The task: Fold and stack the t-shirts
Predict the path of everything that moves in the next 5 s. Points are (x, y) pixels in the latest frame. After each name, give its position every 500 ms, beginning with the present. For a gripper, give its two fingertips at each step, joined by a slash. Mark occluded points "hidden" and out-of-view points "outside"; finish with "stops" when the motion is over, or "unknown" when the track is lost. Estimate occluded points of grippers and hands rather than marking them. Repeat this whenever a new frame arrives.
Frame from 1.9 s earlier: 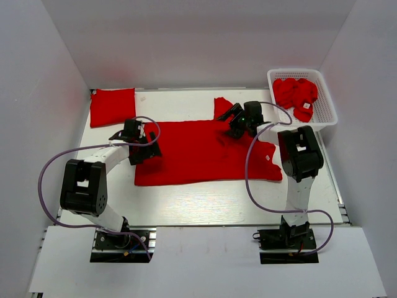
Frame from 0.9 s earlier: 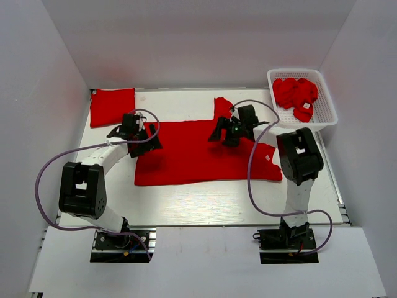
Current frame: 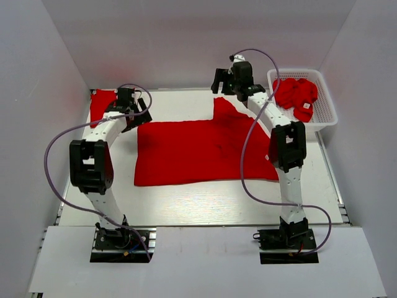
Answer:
robot's left gripper: (130, 128)/(147, 121) (127, 132)/(143, 125) (130, 128)/(143, 123) (140, 124)/(140, 124) (140, 124)/(140, 124) (140, 124)/(140, 124) (139, 124)/(139, 124) (139, 128)/(139, 128) (139, 134)/(139, 134) (136, 132)/(136, 132) (133, 135)/(133, 135)
robot's right gripper: (213, 88)/(229, 89) (215, 100)/(230, 96) (213, 108)/(227, 102) (213, 108)/(226, 100) (217, 107)/(225, 101) (216, 109)/(222, 104) (222, 103)/(222, 103) (225, 92)/(225, 92) (233, 108)/(233, 108) (252, 115)/(252, 115) (262, 131)/(262, 131)

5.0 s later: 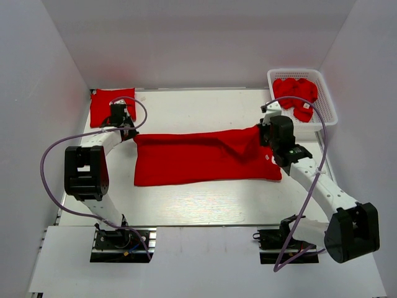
robot's left gripper: (133, 134)/(133, 134) (131, 137)/(132, 136) (117, 134)/(134, 124) (150, 143)/(165, 137) (148, 148)/(163, 142) (136, 133)/(153, 127) (134, 135)/(151, 129) (136, 138)/(153, 132) (137, 140)/(153, 134) (143, 143)/(159, 138) (151, 162)/(165, 156)
robot's right gripper: (262, 132)/(262, 132) (262, 153)/(262, 153) (249, 154)/(269, 154) (224, 151)/(238, 148) (222, 165)/(236, 159) (228, 169)/(242, 164) (234, 164)/(234, 164) (226, 165)/(226, 165) (213, 168)/(225, 164) (222, 152)/(238, 152) (224, 142)/(238, 148)

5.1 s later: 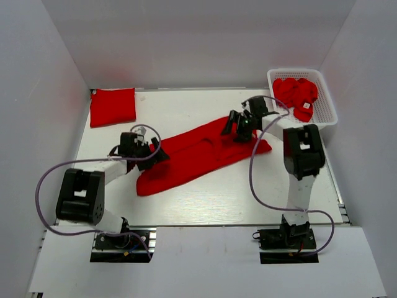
red t-shirt: (200, 153) (199, 150) (199, 150) (201, 149) (207, 142) (213, 134) (213, 133) (213, 133) (213, 135) (212, 140) (215, 131)
robot's left gripper: (155, 168)/(169, 161) (177, 200)/(192, 196) (160, 136)/(179, 134) (130, 134)/(148, 127) (146, 133)/(162, 129) (160, 151)/(174, 151) (170, 164)/(184, 166) (172, 164)/(184, 167) (179, 172)/(179, 172) (184, 185)/(184, 185) (193, 159)/(193, 159)
robot's right gripper: (220, 135)/(233, 141) (201, 109)/(211, 111) (191, 102)/(207, 99) (194, 125)/(211, 124) (208, 111)/(223, 111) (212, 117)/(229, 114) (221, 177)/(236, 179) (217, 178)/(231, 180) (225, 183)/(225, 183) (224, 185)/(224, 185) (224, 163)/(224, 163)

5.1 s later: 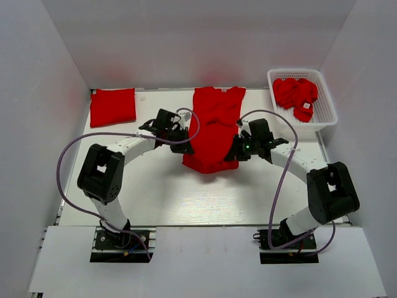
red t-shirt: (215, 130) (215, 125) (216, 123) (216, 121) (215, 120) (215, 120) (215, 120) (215, 124) (215, 134) (214, 136) (213, 130)
robot's left gripper: (194, 153)/(194, 153) (193, 128)/(193, 128) (195, 119)/(195, 119) (196, 119)/(196, 119) (177, 103)/(187, 95) (180, 121)/(194, 121) (181, 142)/(193, 144) (191, 145)/(191, 145) (189, 163)/(189, 163) (189, 125)/(189, 125) (192, 108)/(192, 108)
robot's right gripper: (225, 159)/(225, 159) (232, 141)/(232, 141) (233, 130)/(233, 130) (233, 126)/(233, 126) (233, 99)/(241, 109) (233, 131)/(245, 137) (229, 148)/(240, 152) (233, 154)/(233, 154) (237, 167)/(237, 167) (241, 139)/(241, 139) (241, 124)/(241, 124)

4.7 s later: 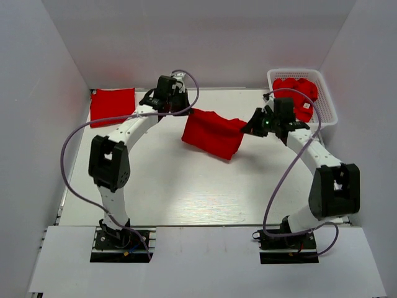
red t-shirt: (213, 133) (213, 128) (213, 127) (213, 127) (208, 135) (209, 155) (209, 156) (209, 156) (210, 157) (210, 154) (215, 153)
robot's left gripper: (192, 112)/(192, 112) (194, 103)/(194, 103) (184, 101)/(198, 102) (188, 109)/(200, 112) (187, 136)/(191, 137) (177, 146)/(191, 148) (180, 132)/(193, 134) (189, 136)/(190, 137) (190, 137)/(190, 137) (192, 124)/(192, 124) (201, 124)/(201, 124)
robot's right gripper: (241, 130)/(241, 130) (240, 120)/(240, 120) (237, 102)/(249, 108) (235, 113)/(248, 117) (217, 134)/(229, 137) (218, 161)/(230, 162) (222, 137)/(237, 138) (225, 138)/(237, 139) (233, 141)/(233, 141) (240, 141)/(240, 141) (246, 142)/(246, 142)

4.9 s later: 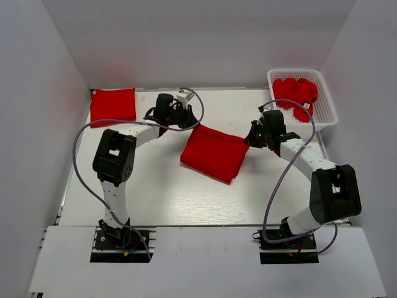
red t-shirt: (215, 153) (216, 150) (218, 147) (218, 147) (218, 147) (218, 147) (215, 145) (196, 127) (163, 103) (134, 91) (125, 88)
robot's left gripper: (200, 124)/(200, 124) (206, 122)/(206, 122) (207, 116)/(211, 117) (198, 115)/(209, 120) (190, 124)/(201, 132) (200, 130)/(208, 138) (204, 137)/(204, 137) (188, 114)/(189, 114) (158, 90)/(158, 90) (132, 80)/(132, 80) (117, 77)/(118, 78)
robot's right gripper: (245, 141)/(245, 141) (247, 144)/(247, 144) (248, 141)/(248, 141) (240, 129)/(255, 132) (243, 139)/(259, 142) (245, 142)/(261, 145) (249, 142)/(266, 145) (252, 142)/(270, 145) (253, 139)/(270, 143) (252, 133)/(269, 138) (252, 129)/(269, 133)

